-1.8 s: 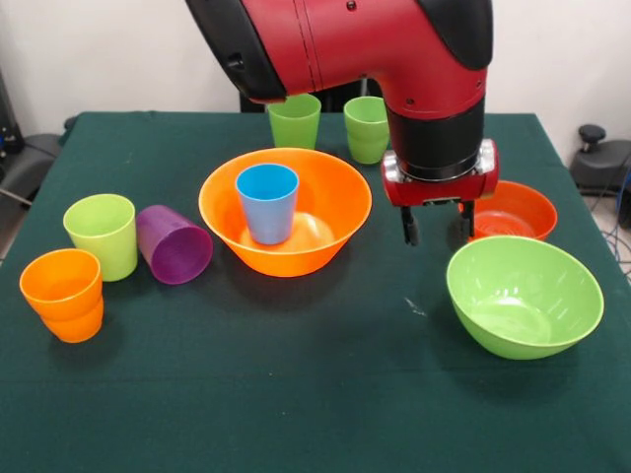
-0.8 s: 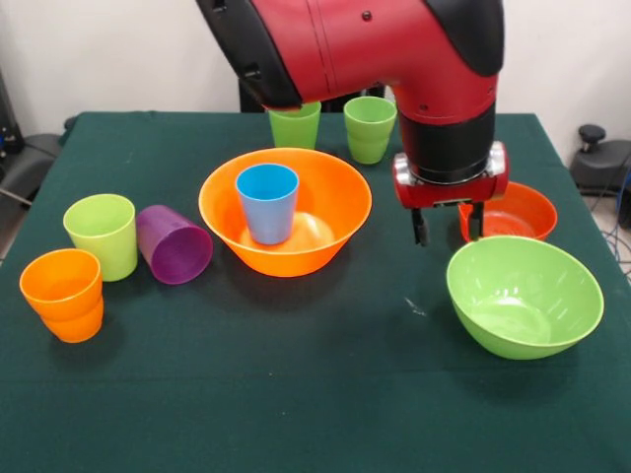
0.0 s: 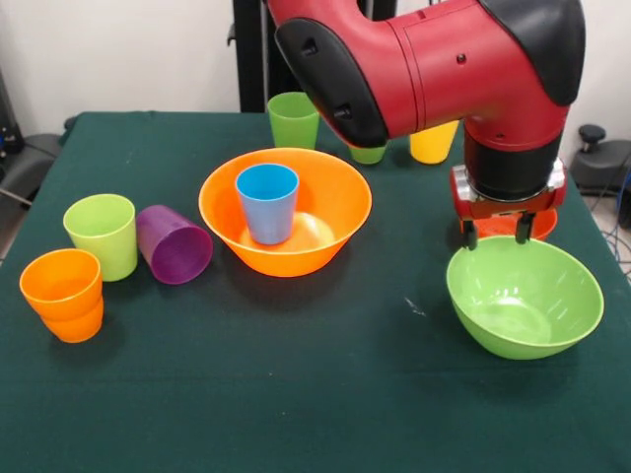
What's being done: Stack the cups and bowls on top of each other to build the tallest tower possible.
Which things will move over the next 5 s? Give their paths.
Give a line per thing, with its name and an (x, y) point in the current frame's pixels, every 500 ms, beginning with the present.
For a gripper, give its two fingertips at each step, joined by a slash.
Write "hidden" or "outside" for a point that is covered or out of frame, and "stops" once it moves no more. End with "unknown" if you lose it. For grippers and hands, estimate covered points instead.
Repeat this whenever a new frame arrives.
gripper: (520, 243)/(481, 248) (505, 246)/(467, 250) (489, 248)/(451, 252) (489, 247)/(452, 250) (490, 250)/(453, 253) (489, 250)/(452, 253) (489, 250)/(451, 254) (480, 252)/(443, 255) (477, 251)/(440, 254) (466, 252)/(429, 254) (463, 257)/(425, 259)

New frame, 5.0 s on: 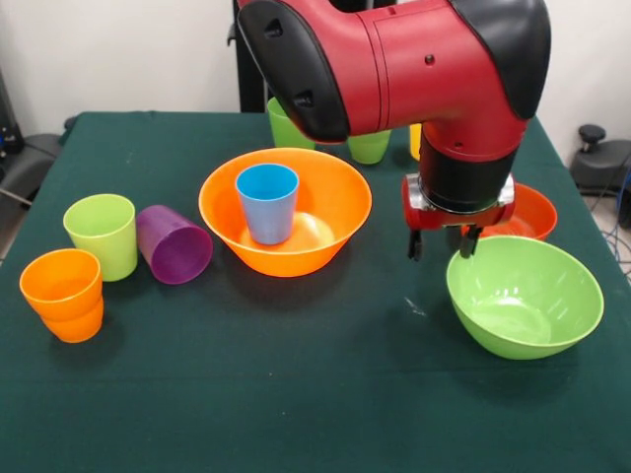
green bowl: (525, 298) (521, 297) (512, 297) (505, 295) (520, 283) (534, 281) (538, 281) (537, 281) (537, 280) (531, 276) (507, 264)
gripper: (463, 258)/(425, 259) (461, 259)/(425, 261) (464, 269)/(428, 271) (469, 271)/(433, 273) (474, 272)/(441, 273) (467, 276)/(463, 276) (469, 272)/(468, 272) (473, 258)/(473, 258) (473, 255)/(473, 255) (470, 252)/(470, 252) (447, 241)/(447, 241)

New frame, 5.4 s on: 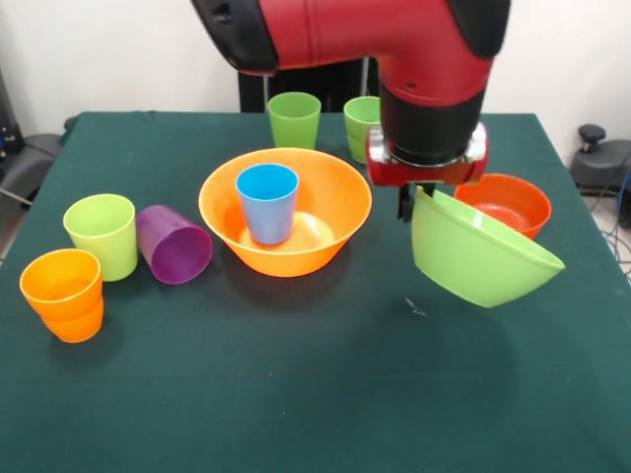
green bowl: (482, 249) (496, 216) (524, 187) (512, 168) (510, 146) (527, 124) (527, 112) (500, 108) (482, 110) (479, 111) (479, 105)
gripper: (417, 222)/(417, 222) (427, 188)/(427, 188) (454, 164)/(454, 164) (442, 144)/(442, 144) (438, 131)/(438, 131) (456, 110)/(456, 110) (464, 98)/(464, 98) (432, 92)/(432, 92) (415, 97)/(415, 97) (414, 98)/(414, 98) (415, 91)/(415, 91)

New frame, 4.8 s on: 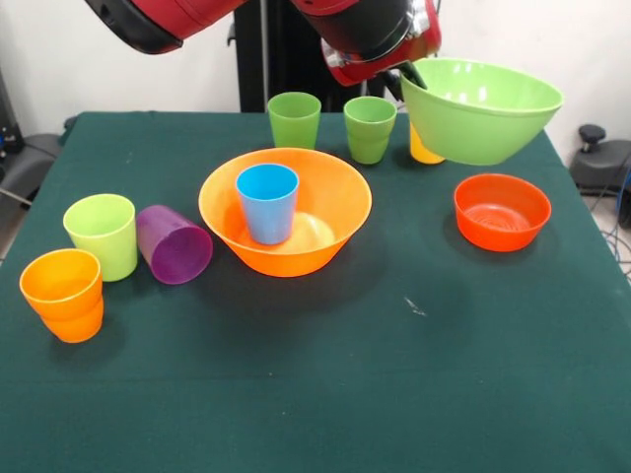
green bowl: (481, 110) (478, 100) (468, 97) (455, 104) (446, 102) (437, 85) (434, 67) (433, 57) (418, 57) (394, 56) (374, 57)
gripper: (416, 96)/(416, 96) (413, 88)/(413, 88) (406, 85)/(406, 85) (395, 93)/(395, 93) (388, 96)/(388, 96) (380, 83)/(380, 83) (372, 59)/(372, 59) (368, 51)/(368, 51) (352, 50)/(352, 50) (329, 51)/(329, 51) (311, 59)/(311, 59)

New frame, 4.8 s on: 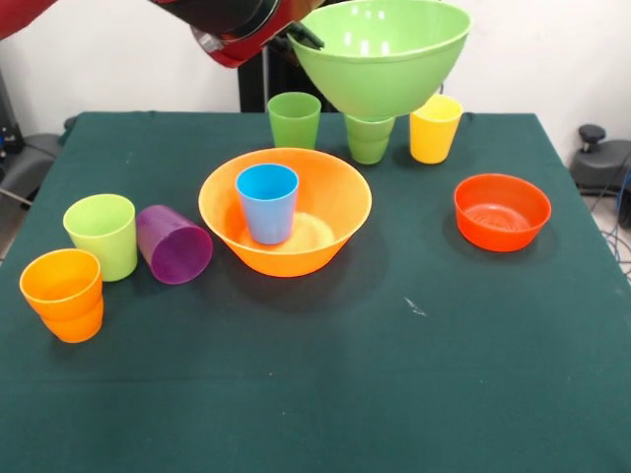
green bowl: (379, 56) (362, 58) (351, 61) (346, 69) (332, 68) (316, 64) (297, 54) (292, 50) (291, 51) (286, 51) (271, 39)
gripper: (315, 56)/(315, 56) (300, 61)/(300, 61) (289, 63)/(289, 63) (282, 70)/(282, 70) (268, 73)/(268, 73) (251, 62)/(251, 62) (230, 53)/(230, 53) (224, 49)/(224, 49) (224, 50)/(224, 50) (220, 52)/(220, 52) (204, 45)/(204, 45)

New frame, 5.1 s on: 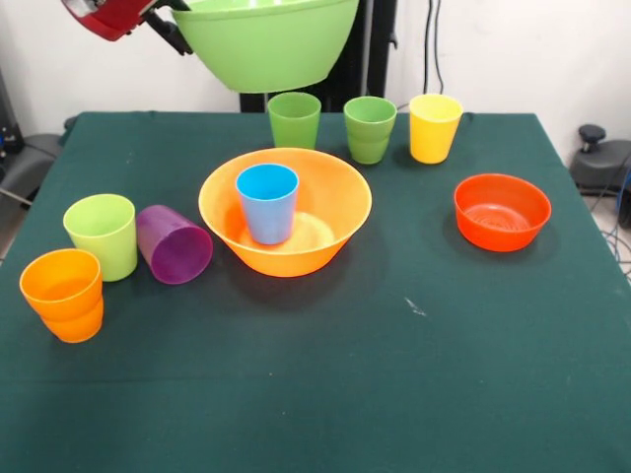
green bowl: (267, 35) (248, 41) (239, 38) (238, 39) (246, 47) (256, 54) (255, 51) (255, 52) (254, 33) (252, 26) (255, 25)
gripper: (204, 44)/(204, 44) (183, 49)/(183, 49) (178, 46)/(178, 46) (175, 46)/(175, 46) (182, 51)/(182, 51) (190, 58)/(190, 58) (189, 53)/(189, 53) (189, 55)/(189, 55) (189, 41)/(189, 41) (189, 26)/(189, 26) (192, 25)/(192, 25)

